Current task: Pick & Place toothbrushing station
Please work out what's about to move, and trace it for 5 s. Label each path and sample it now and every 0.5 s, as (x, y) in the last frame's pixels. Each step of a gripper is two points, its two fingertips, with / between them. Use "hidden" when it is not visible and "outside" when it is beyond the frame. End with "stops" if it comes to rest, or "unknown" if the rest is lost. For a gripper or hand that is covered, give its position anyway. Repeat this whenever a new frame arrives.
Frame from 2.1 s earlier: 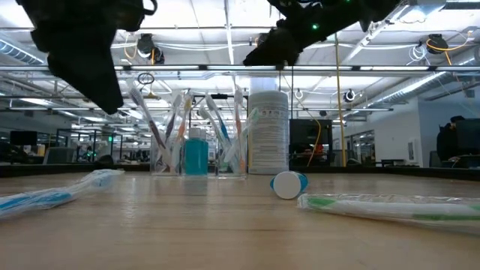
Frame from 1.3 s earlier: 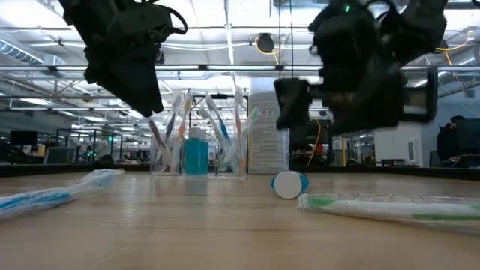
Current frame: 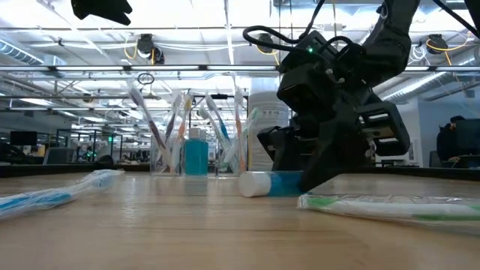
small blue mouthwash bottle: (276, 184) (251, 146) (226, 107) (224, 82) (227, 65) (225, 59) (224, 54) (224, 53) (218, 61) (207, 75) (196, 89)
robot's left gripper: (132, 24)/(133, 13) (131, 25)/(132, 14) (138, 38)/(141, 29) (181, 37)/(191, 30) (199, 52)/(210, 44) (205, 55)/(215, 46) (208, 53)/(217, 44) (212, 49)/(217, 44) (212, 49)/(216, 44) (207, 50)/(211, 46) (187, 65)/(190, 61)
robot's right gripper: (312, 186)/(289, 186) (294, 191)/(277, 187) (247, 134)/(238, 126) (232, 74)/(233, 63) (236, 77)/(237, 65) (234, 70)/(236, 59) (233, 65)/(236, 55) (233, 65)/(236, 55) (233, 69)/(236, 57) (249, 36)/(249, 22) (280, 30)/(279, 23)

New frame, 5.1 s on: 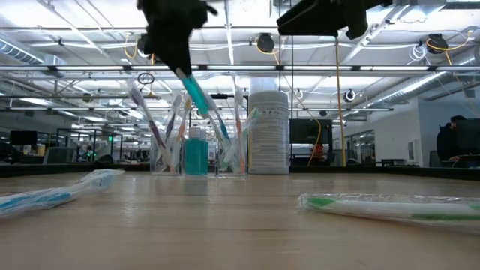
small blue mouthwash bottle: (193, 92) (197, 123) (200, 140) (199, 150) stops
robot's left gripper: (186, 79)/(189, 77) (192, 111)/(196, 109) (201, 124)/(205, 122) (208, 115)/(214, 111) (188, 69)/(192, 63) (95, 59)/(89, 50) outside outside outside outside outside
robot's right gripper: (281, 31)/(279, 24) (281, 31)/(279, 24) (281, 32)/(279, 24) (281, 32)/(279, 24) (281, 32)/(279, 25) (281, 32)/(279, 24) (281, 32)/(279, 24) (281, 32)/(279, 24) (281, 32)/(279, 24) (278, 39)/(277, 30) (276, 47)/(277, 38)

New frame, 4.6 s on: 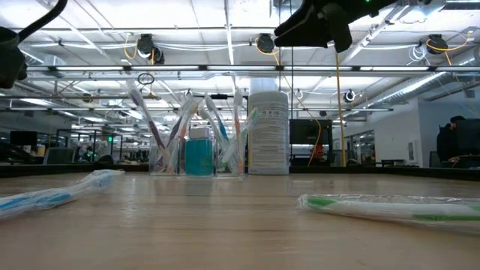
wrapped orange toothbrush: hidden hidden (116, 71) (188, 41) (175, 95) (171, 114) (168, 132) stops
robot's left gripper: outside outside (168, 37)/(169, 37) (208, 9)/(208, 9) (180, 67)/(181, 67) (181, 104)/(182, 104) (168, 105)/(171, 105) (171, 103)/(180, 106) (166, 60)/(177, 61) outside (203, 33)/(183, 21)
robot's right gripper: (277, 42)/(277, 33) (276, 46)/(277, 38) (275, 45)/(278, 41) (277, 50)/(281, 47) (281, 59)/(283, 53) stops

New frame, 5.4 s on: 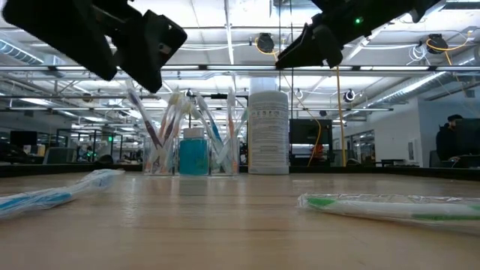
wrapped green toothbrush: (397, 208) (397, 208) (397, 208) (397, 208) (400, 208) (409, 208) (398, 201) (373, 185) (347, 170) (327, 157) (316, 150)
robot's left gripper: (156, 88)/(113, 76) (109, 138)/(113, 126) (96, 200)/(107, 202) (143, 119)/(151, 112) (144, 114)/(152, 107) (146, 113)/(149, 108) (150, 113)/(149, 110) (155, 111)/(155, 109) (255, 65)/(255, 50) (292, 156)/(302, 151) (290, 174)/(293, 173)
robot's right gripper: (279, 63)/(281, 56) (276, 50)/(275, 55) (284, 44)/(279, 56) (339, 35)/(315, 57) outside/(430, 89) outside outside (388, 116)/(388, 116) (347, 124)/(347, 124) (347, 132)/(347, 132) (335, 124)/(335, 124)

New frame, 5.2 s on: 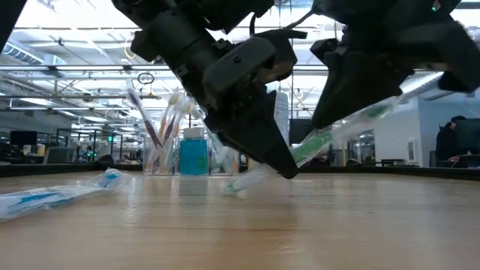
wrapped green toothbrush: (312, 147) (267, 109) (222, 71) (187, 38) (189, 26) (199, 22) (212, 28) (214, 34) (223, 46) (235, 64) (230, 90)
robot's left gripper: (291, 173)/(292, 173) (262, 128)/(263, 127) (212, 60)/(213, 59) (188, 45)/(188, 44) (193, 3)/(192, 1) (211, 25)/(210, 22) (222, 37)/(221, 35) (223, 37)/(223, 34) (221, 62)/(221, 51) (217, 68)/(215, 59) (217, 61)/(211, 52)
robot's right gripper: (321, 119)/(321, 119) (300, 75)/(298, 74) outside outside outside outside/(220, 9) outside outside (221, 23)/(222, 23) (234, 52)/(235, 52) (237, 63)/(238, 64)

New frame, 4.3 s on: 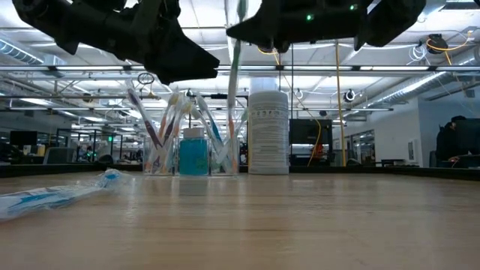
wrapped green toothbrush: (236, 54) (232, 80) (227, 106) (229, 121) (232, 127) (230, 129) stops
robot's left gripper: (218, 72)/(218, 62) (217, 62)/(211, 52) (217, 61)/(211, 53) (219, 63)/(213, 57) (219, 66)/(215, 58) (220, 64)/(214, 60) (219, 65)/(214, 59) (219, 68)/(215, 57) (215, 73)/(212, 58) (176, 75)/(171, 57) (86, 194)/(103, 182)
robot's right gripper: (231, 35)/(231, 35) (237, 60)/(237, 60) (227, 79)/(228, 79) (228, 102)/(228, 102) (230, 108)/(232, 109) (230, 113)/(232, 114) (233, 117)/(233, 117) (238, 128)/(238, 128) (237, 120)/(240, 121) (251, 108)/(254, 110) (264, 112)/(265, 113)

